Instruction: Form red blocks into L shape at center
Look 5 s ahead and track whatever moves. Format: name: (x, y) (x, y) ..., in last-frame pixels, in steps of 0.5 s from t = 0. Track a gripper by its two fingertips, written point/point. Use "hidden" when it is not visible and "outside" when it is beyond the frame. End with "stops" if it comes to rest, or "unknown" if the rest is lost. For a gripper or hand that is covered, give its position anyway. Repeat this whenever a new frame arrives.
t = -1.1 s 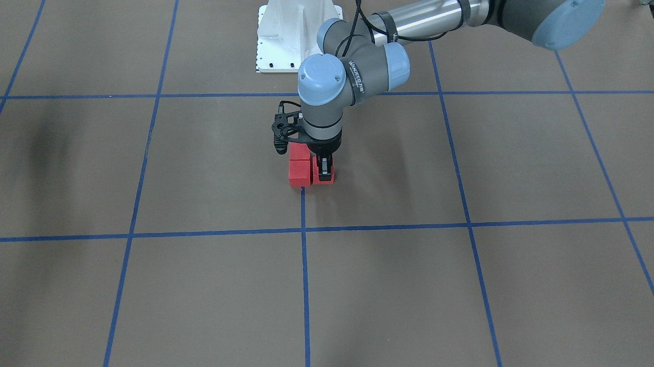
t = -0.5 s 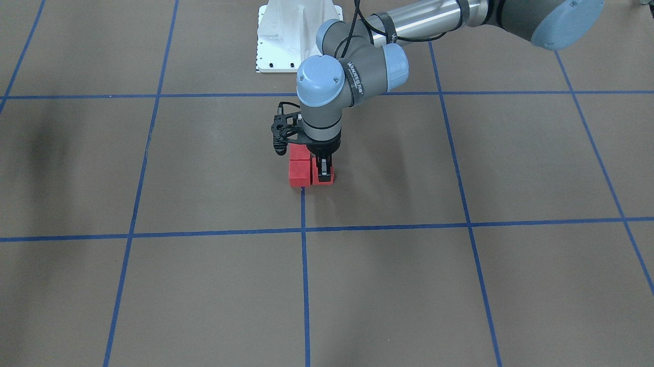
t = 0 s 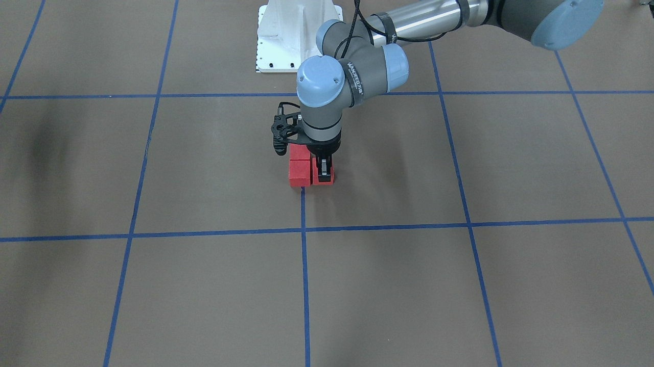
robot's left gripper: (324, 180)/(324, 161) (324, 180)/(324, 161) (324, 179)/(324, 161) (324, 179)/(324, 160) (324, 179)/(324, 161) (324, 180)/(324, 159) (323, 180)/(323, 159) (323, 177)/(323, 154) (354, 200)/(349, 173) (458, 240)/(436, 204) (621, 228)/(575, 202)

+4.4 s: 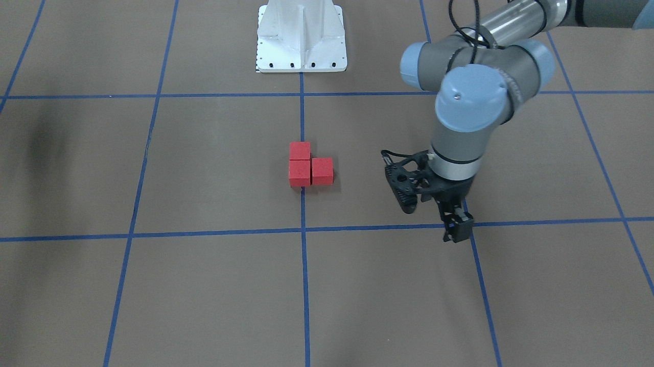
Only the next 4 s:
robot's left gripper: (426, 232)/(409, 196) (587, 239)/(546, 208) outside outside outside stops

